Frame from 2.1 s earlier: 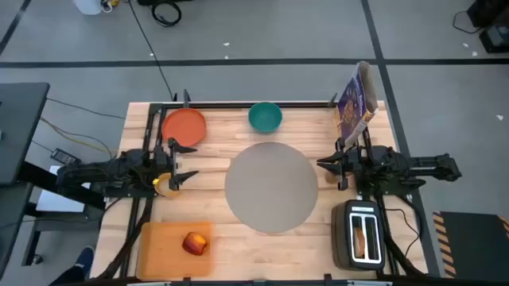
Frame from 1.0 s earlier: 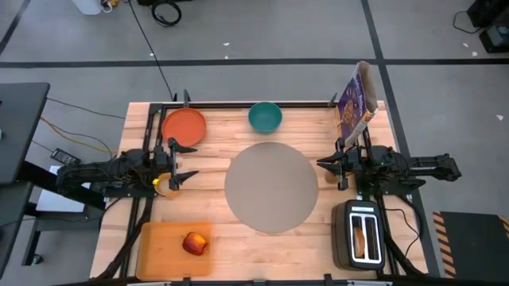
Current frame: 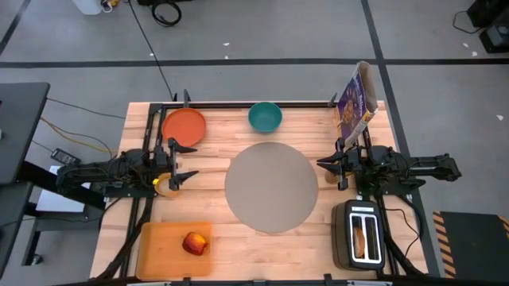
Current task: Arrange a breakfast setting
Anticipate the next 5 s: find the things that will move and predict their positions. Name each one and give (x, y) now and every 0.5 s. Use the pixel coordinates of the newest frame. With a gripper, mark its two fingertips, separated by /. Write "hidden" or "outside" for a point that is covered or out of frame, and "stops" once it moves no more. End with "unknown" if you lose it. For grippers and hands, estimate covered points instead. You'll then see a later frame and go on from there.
robot's right gripper: (317, 163)/(317, 161) (317, 163)/(317, 161) (317, 163)/(317, 161) (318, 160)/(318, 158) (329, 149)/(329, 146) (308, 139)/(309, 136) (277, 131)/(279, 125) (258, 124)/(261, 113) (260, 137)/(261, 128) (263, 136)/(263, 131) (269, 134)/(269, 133)

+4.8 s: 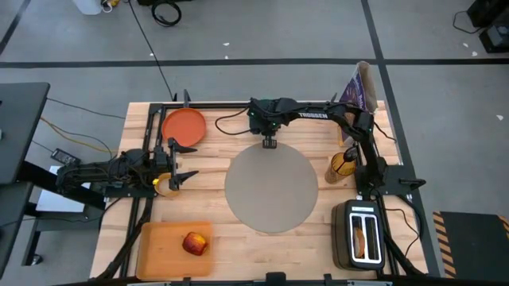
teal bowl: (265, 117) (278, 137) (282, 168) (277, 165) (272, 166) stops
robot's left gripper: (198, 151)/(199, 172) (198, 151)/(199, 172) (198, 151)/(199, 172) (198, 151)/(199, 172) (197, 150)/(199, 170) (194, 147)/(189, 161) (190, 139)/(184, 151) (195, 130)/(192, 145) (194, 128)/(209, 136) (191, 135)/(203, 140) (192, 141)/(199, 146)
robot's right gripper: (264, 133)/(264, 132) (283, 159)/(283, 159) (286, 189)/(286, 189) (279, 187)/(279, 187) (275, 186)/(275, 186) (276, 190)/(276, 189) (277, 189)/(275, 181) (264, 157)/(264, 146) (269, 130)/(270, 119) (270, 134)/(270, 123) (270, 135)/(271, 124)

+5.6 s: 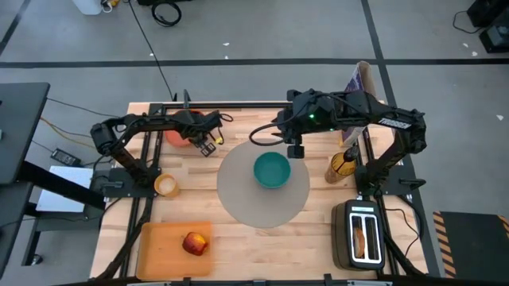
orange-red plate: (185, 128) (206, 158) (228, 189) (242, 200) (247, 201) (247, 198) (245, 199) stops
robot's left gripper: (200, 141)/(200, 141) (217, 159)/(217, 160) (220, 212)/(220, 213) (228, 220)/(228, 220) (234, 220)/(234, 220) (235, 216)/(234, 217) (233, 215)/(232, 217) (232, 214)/(229, 222) (216, 208)/(215, 217) (220, 195)/(221, 204) (228, 189)/(229, 198)
robot's right gripper: (273, 134)/(273, 123) (303, 127)/(302, 116) (313, 145)/(311, 134) (319, 186)/(319, 176) (314, 197)/(315, 186) (314, 200)/(315, 189) (306, 202)/(307, 192) (301, 188)/(303, 180) (294, 177)/(296, 170) (286, 177)/(288, 169) (312, 161)/(316, 153)

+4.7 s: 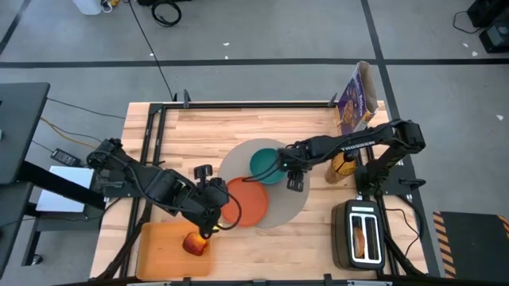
amber translucent tumbler: (340, 168) (340, 168) (340, 168) (340, 168) (340, 167) (345, 158) (346, 154) (343, 156) (355, 150) (365, 152) (366, 152)
metal spoon: (345, 161) (345, 161) (345, 161) (344, 161) (343, 161) hidden hidden (350, 153) (359, 147) (367, 148) (367, 147)
robot's left gripper: (223, 194)/(224, 204) (233, 191)/(234, 201) (238, 191)/(240, 201) (240, 186)/(242, 196) (241, 185)/(243, 194) (241, 184)/(243, 194) (241, 182)/(243, 192) (241, 181)/(244, 191) (243, 176)/(246, 186) stops
robot's right gripper: (291, 176)/(293, 168) (332, 156)/(337, 149) (356, 152)/(364, 148) (345, 157)/(351, 153) (344, 149)/(347, 147) (342, 152)/(343, 151) (342, 152)/(342, 152) (347, 144)/(347, 144) (364, 140)/(364, 140) (365, 140)/(365, 140) (365, 134)/(365, 134)

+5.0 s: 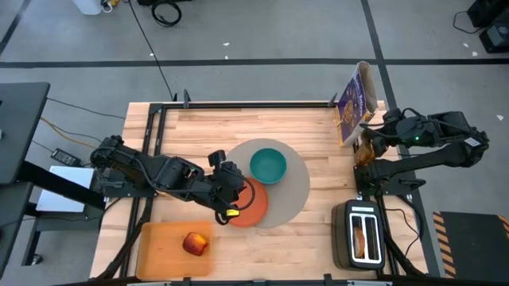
amber translucent tumbler: (366, 152) (366, 150) (367, 146) (358, 146) (347, 152) (346, 151) (350, 149) (351, 148) (351, 153) (347, 156) (347, 156)
metal spoon: (367, 147) (367, 145) (367, 141) (362, 140) (351, 148) (351, 148) (354, 147) (354, 146) (352, 149) (349, 150) (350, 145)
robot's right gripper: (365, 134)/(365, 134) (364, 133)/(364, 133) (370, 125)/(370, 125) (365, 131)/(365, 131) (356, 138)/(356, 138) (351, 142)/(351, 142) (360, 142)/(360, 142) (358, 139)/(358, 138) (354, 140)/(354, 139) (351, 140)/(351, 139) (350, 132)/(350, 131)

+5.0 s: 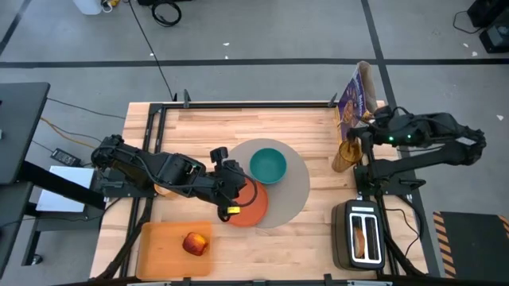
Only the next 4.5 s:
metal spoon: (350, 145) (344, 142) (322, 167) (309, 172) (302, 175) (299, 179) stops
robot's left gripper: (244, 173)/(246, 183) (232, 175)/(233, 186) (227, 136)/(229, 146) (204, 120)/(206, 129) (208, 114)/(209, 124) (205, 119)/(205, 129) (209, 128)/(209, 138) (230, 122)/(229, 133) (266, 107)/(267, 117) (291, 93)/(293, 103)
robot's right gripper: (350, 132)/(350, 131) (342, 120)/(342, 119) (312, 146)/(312, 146) (297, 155)/(297, 155) (296, 156)/(296, 156) (298, 156)/(300, 158) (304, 148)/(309, 149) (320, 101)/(324, 101) (359, 94)/(374, 92) (358, 116)/(377, 113)

